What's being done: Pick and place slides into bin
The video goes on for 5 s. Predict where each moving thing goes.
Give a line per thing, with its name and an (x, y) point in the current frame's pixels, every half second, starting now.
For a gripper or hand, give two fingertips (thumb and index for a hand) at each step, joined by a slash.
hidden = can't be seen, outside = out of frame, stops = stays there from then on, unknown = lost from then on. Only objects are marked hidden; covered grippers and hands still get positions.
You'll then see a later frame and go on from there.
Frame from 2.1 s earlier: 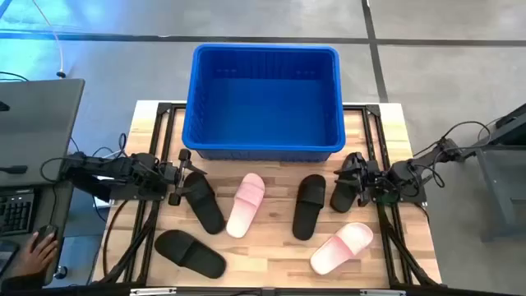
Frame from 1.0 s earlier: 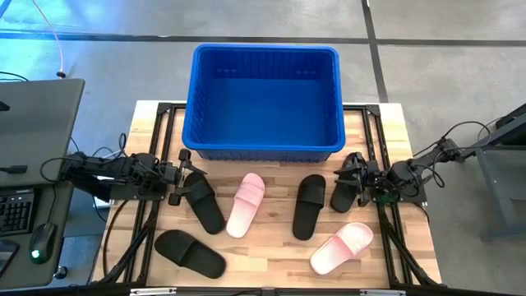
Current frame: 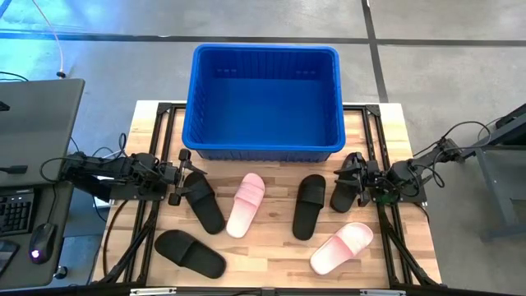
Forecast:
small black slide: (347, 183) (347, 183) (347, 183) (347, 183) (347, 183) (347, 183) (347, 182) (347, 182) (348, 181) (347, 181) (331, 199)
robot's left gripper: (207, 175)/(204, 189) (207, 172)/(205, 186) (202, 189)/(195, 203) (204, 184)/(199, 198) (206, 173)/(204, 188) (207, 174)/(204, 188) (207, 169)/(206, 183) stops
robot's right gripper: (334, 181)/(333, 174) (334, 181)/(333, 174) (334, 181)/(333, 173) (335, 183)/(334, 174) (345, 190)/(342, 181) (341, 181)/(339, 172) (321, 187)/(321, 179) (336, 183)/(341, 177) (352, 177)/(357, 171) (357, 174)/(358, 172) (340, 193)/(340, 192)

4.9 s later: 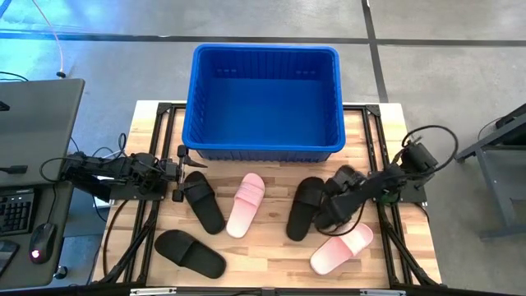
small black slide: (335, 194) (312, 218) (305, 185) (302, 138) (298, 91) (304, 99) (304, 103) (302, 107) stops
hand on the right: outside outside outside outside (325, 281)/(330, 271) (330, 273)/(334, 261) (329, 275)/(334, 262) outside outside outside outside
robot's left gripper: (207, 167)/(206, 182) (207, 167)/(206, 182) (207, 163)/(207, 178) (206, 169)/(204, 183) (192, 179)/(184, 194) (200, 179)/(193, 193) (200, 176)/(194, 191) stops
robot's right gripper: (347, 187)/(348, 187) (319, 208)/(319, 207) (308, 154)/(308, 154) (318, 83)/(318, 83) (302, 83)/(302, 83) (310, 96)/(311, 94) (307, 106)/(310, 99) (309, 111)/(312, 102) (305, 131)/(311, 122) (290, 188)/(294, 178) (291, 215)/(293, 205)

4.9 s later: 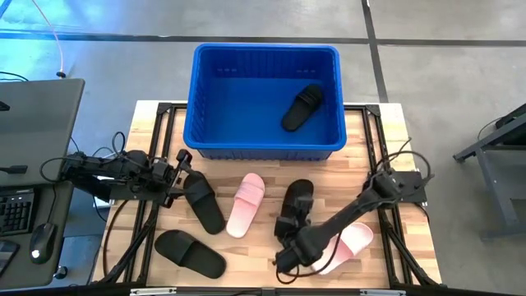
large black slide: (295, 212) (295, 212) (295, 212) (295, 212) (296, 208) (297, 203) (297, 198) (298, 197) (300, 195) stops
robot's left gripper: (202, 178)/(196, 192) (201, 182)/(193, 196) (191, 166)/(184, 183) (215, 165)/(210, 179) (220, 192)/(215, 207) (212, 207)/(207, 222) (211, 208)/(206, 224) stops
robot's right gripper: (290, 214)/(293, 205) (291, 216)/(293, 207) (288, 219)/(291, 209) (288, 219)/(291, 210) (291, 212)/(294, 204) (293, 205)/(296, 197) (295, 200)/(298, 192) (296, 204)/(300, 196) (300, 206)/(304, 198) (298, 211)/(300, 202) (285, 239)/(286, 229)

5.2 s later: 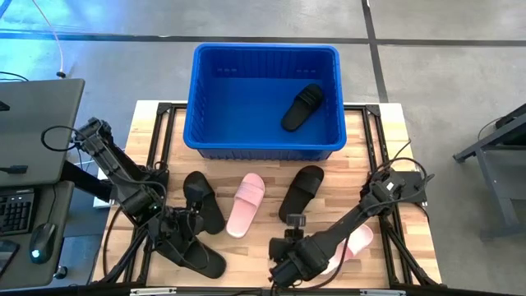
large black slide: (302, 194) (302, 194) (302, 194) (302, 194) (302, 194) (302, 194) (302, 194) (303, 193) (298, 204) (290, 205) (291, 157)
robot's right gripper: (287, 243)/(287, 237) (286, 228)/(287, 228) (306, 207)/(306, 207) (310, 210)/(310, 210) (301, 211)/(301, 207) (302, 197)/(304, 189) (301, 195)/(303, 188) (304, 187)/(307, 180) (305, 186)/(307, 182) (283, 216)/(283, 215) (296, 135)/(296, 135)

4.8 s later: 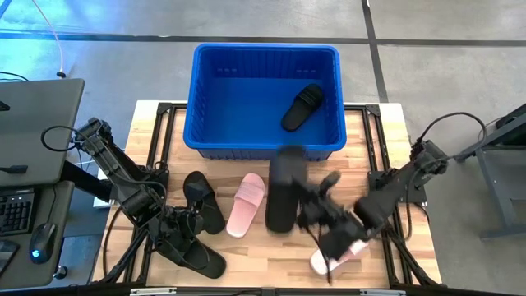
large black slide: (286, 189) (298, 108) (299, 107) (295, 109) (291, 112) stops
black ribbed slide: (204, 202) (204, 202) (204, 202) (204, 202) (204, 202) (204, 202) (204, 202) (206, 207) (216, 231) (242, 199) (236, 135)
robot's left gripper: (215, 210)/(211, 225) (215, 210)/(211, 225) (215, 210)/(211, 225) (217, 211)/(213, 226) (217, 211)/(213, 226) (205, 203)/(206, 217) (199, 195)/(204, 206) (196, 195)/(199, 202) (214, 215)/(214, 216) (242, 186)/(242, 186) (238, 105)/(238, 105)
robot's right gripper: (291, 176)/(291, 176) (303, 92)/(303, 92) (292, 92)/(292, 92) (295, 102)/(297, 96) (281, 99)/(286, 90) (257, 132)/(258, 119) (258, 171)/(256, 158) (271, 196)/(269, 184) (284, 199)/(285, 187) stops

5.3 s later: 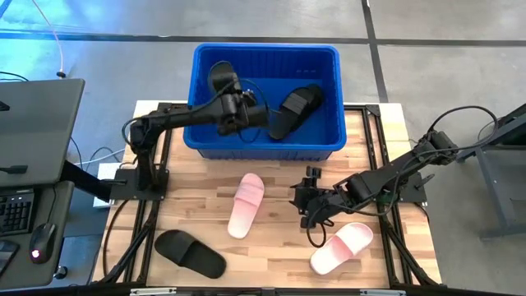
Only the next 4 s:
black ribbed slide: (228, 95) (238, 88) (226, 89) (224, 96) (223, 103) stops
hand on the left: outside (196, 283)/(192, 271) (180, 266)/(175, 254) (175, 270)/(170, 258) (170, 274)/(164, 262) (173, 289)/(166, 279) outside outside outside
robot's left gripper: (224, 83)/(224, 83) (239, 74)/(239, 74) (224, 78)/(224, 78) (224, 88)/(224, 91) (218, 87)/(217, 96) (222, 85)/(221, 95) (228, 108)/(227, 117) (218, 157)/(216, 167) (190, 219)/(190, 229)
robot's right gripper: (289, 201)/(291, 189) (296, 198)/(299, 187) (307, 198)/(313, 188) (308, 203)/(314, 192) (306, 195)/(312, 185) (303, 191)/(308, 180) (272, 217)/(272, 204) (248, 237)/(244, 226) (255, 222)/(252, 210)

